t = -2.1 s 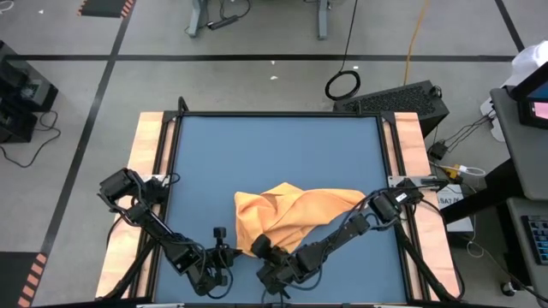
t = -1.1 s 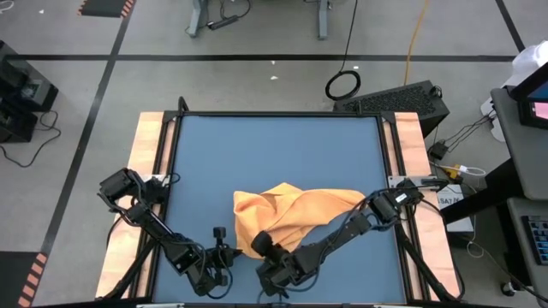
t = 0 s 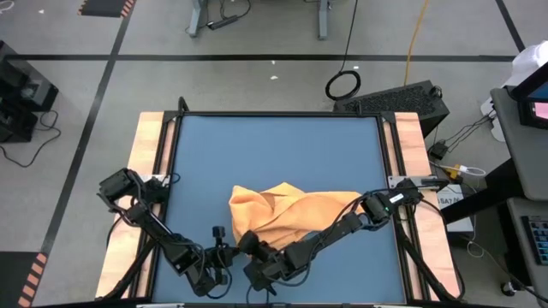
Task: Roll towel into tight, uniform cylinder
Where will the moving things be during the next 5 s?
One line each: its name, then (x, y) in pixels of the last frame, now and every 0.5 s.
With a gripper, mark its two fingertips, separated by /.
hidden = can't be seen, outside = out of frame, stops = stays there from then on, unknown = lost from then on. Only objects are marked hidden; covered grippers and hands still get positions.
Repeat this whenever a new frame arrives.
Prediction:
robot's left gripper: (243, 250)/(243, 250) (236, 255)/(236, 255) (238, 251)/(238, 251) (234, 248)/(234, 248) (232, 248)/(233, 257) (237, 241)/(242, 256) (237, 236)/(241, 244) (228, 249)/(228, 249) stops
robot's right gripper: (242, 239)/(241, 239) (243, 234)/(241, 232) (242, 228)/(239, 224) (241, 244)/(241, 244) (244, 243)/(244, 243) (239, 242)/(239, 242) (240, 243)/(240, 243) (242, 251)/(242, 251) (248, 253)/(249, 252) (259, 264)/(259, 259) (303, 238)/(304, 231)

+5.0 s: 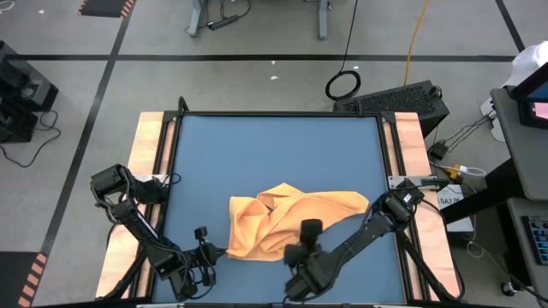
orange towel: (285, 220) (285, 220) (285, 220) (285, 220) (289, 225) (296, 233) (300, 236) (296, 231) (287, 219) (278, 212) (273, 208)
robot's left gripper: (228, 251)/(228, 251) (226, 251)/(227, 257) (217, 231)/(220, 244) (243, 198)/(246, 210) (241, 199)/(243, 212) (242, 193)/(244, 205) (253, 209)/(251, 220) (256, 215)/(256, 215) (226, 196)/(226, 196) (213, 181)/(213, 182) (216, 178)/(219, 186)
robot's right gripper: (303, 238)/(304, 231) (298, 226)/(299, 219) (275, 251)/(276, 243) (281, 220)/(281, 216) (286, 222)/(286, 222) (298, 236)/(298, 236) (299, 233)/(299, 232) (292, 227)/(292, 226) (293, 242)/(294, 242) (310, 230)/(310, 230) (321, 230)/(326, 223)

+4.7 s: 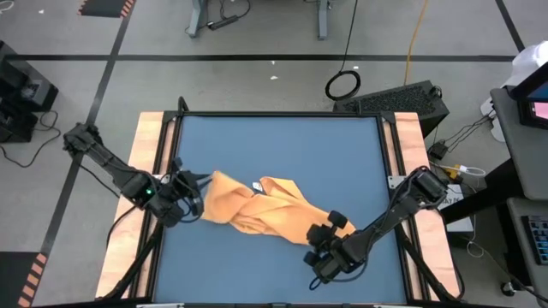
orange towel: (275, 210) (272, 207) (270, 207) (261, 204) (256, 202) (257, 203) (259, 205) (258, 204) (257, 203) (256, 196) (259, 179)
robot's left gripper: (211, 175)/(213, 180) (228, 188)/(231, 197) (246, 203)/(248, 212) (249, 203)/(251, 212) (254, 196)/(256, 205) (261, 189)/(262, 195) (269, 207)/(268, 213) (282, 207)/(279, 222) (280, 189)/(280, 190) (253, 159)/(253, 160) (231, 122)/(231, 122)
robot's right gripper: (311, 232)/(313, 230) (324, 236)/(329, 227) (323, 236)/(323, 236) (295, 221)/(295, 221) (286, 207)/(286, 207) (285, 244)/(285, 244) (302, 239)/(302, 239) (302, 237)/(302, 237) (301, 230)/(301, 230) (304, 203)/(305, 203) (308, 141)/(308, 141)

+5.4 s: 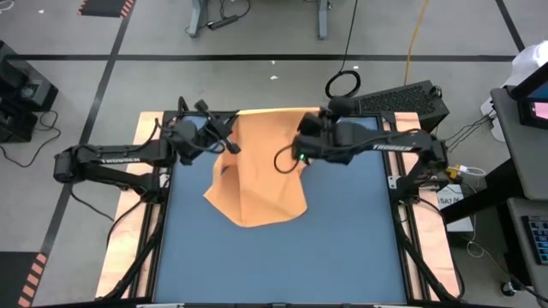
orange towel: (263, 169) (264, 174) (266, 174) (266, 174) (266, 174) (267, 177) (267, 183) (270, 184) (275, 179) stops
robot's left gripper: (237, 107)/(238, 107) (245, 130)/(246, 133) (238, 171)/(241, 179) (233, 193)/(237, 204) (235, 186)/(242, 197) (233, 176)/(233, 176) (217, 164)/(217, 164) (202, 117)/(202, 117) (229, 177)/(231, 185) (233, 202)/(235, 210) (236, 191)/(239, 199)
robot's right gripper: (327, 105)/(327, 105) (327, 113)/(327, 113) (331, 114)/(331, 114) (329, 116)/(329, 116) (328, 117)/(328, 117) (324, 123)/(324, 123) (317, 158)/(317, 158) (324, 111)/(324, 111) (329, 104)/(329, 104) stops

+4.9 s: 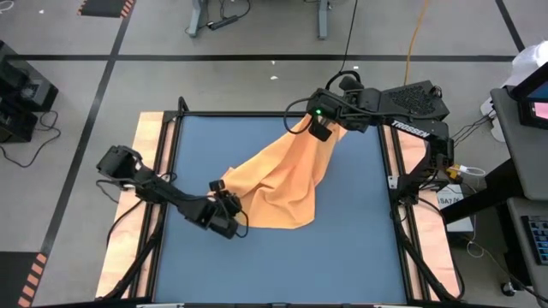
robot's left gripper: (236, 194)/(238, 201) (237, 190)/(237, 190) (220, 201)/(221, 206) (224, 201)/(221, 210) (225, 198)/(224, 202) (218, 181)/(218, 181) (221, 184)/(221, 184) (232, 181)/(232, 181) (230, 187)/(230, 188) (228, 191)/(229, 197) (223, 197)/(221, 203)
robot's right gripper: (326, 105)/(326, 105) (326, 105)/(326, 105) (325, 108)/(325, 108) (325, 108)/(325, 108) (324, 108)/(324, 108) (321, 115)/(321, 115) (320, 115)/(320, 115) (319, 128)/(319, 128) (312, 158)/(312, 158) (310, 162)/(310, 162) (308, 162)/(308, 162)

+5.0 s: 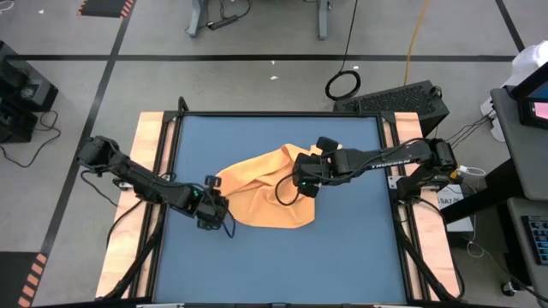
orange towel: (272, 187) (273, 186) (274, 185) (272, 180) (268, 172) (264, 165) (261, 160) (259, 158) stops
robot's left gripper: (223, 197)/(221, 203) (223, 195)/(221, 201) (227, 188)/(227, 188) (225, 135)/(225, 135) (215, 89)/(215, 89) (219, 95)/(219, 95) (211, 90)/(211, 90) (204, 83)/(204, 83) (208, 84)/(208, 85) stops
robot's right gripper: (308, 162)/(308, 162) (308, 162)/(308, 162) (308, 170)/(308, 170) (318, 148)/(318, 148) (324, 118)/(324, 118) (327, 111)/(329, 107) (332, 133)/(339, 125) (335, 141)/(344, 136) (336, 133)/(345, 130) (337, 129)/(346, 127) (335, 133)/(344, 131)

